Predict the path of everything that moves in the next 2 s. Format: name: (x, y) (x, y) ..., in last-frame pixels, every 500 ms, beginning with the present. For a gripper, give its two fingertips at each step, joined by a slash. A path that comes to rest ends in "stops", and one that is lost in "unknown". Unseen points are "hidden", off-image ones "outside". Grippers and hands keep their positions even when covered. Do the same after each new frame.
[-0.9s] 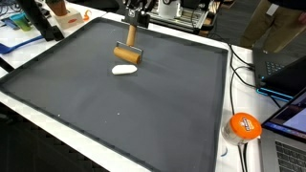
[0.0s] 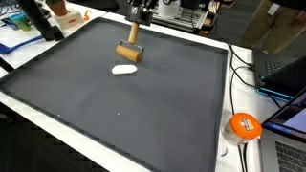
wooden dough roller: (131, 46) (136, 45) (142, 51) (164, 45) (166, 46)
gripper: (133, 19)/(141, 21) (138, 18)/(146, 20) (142, 25)/(151, 27) (161, 14)/(174, 16) (164, 14)/(177, 16)

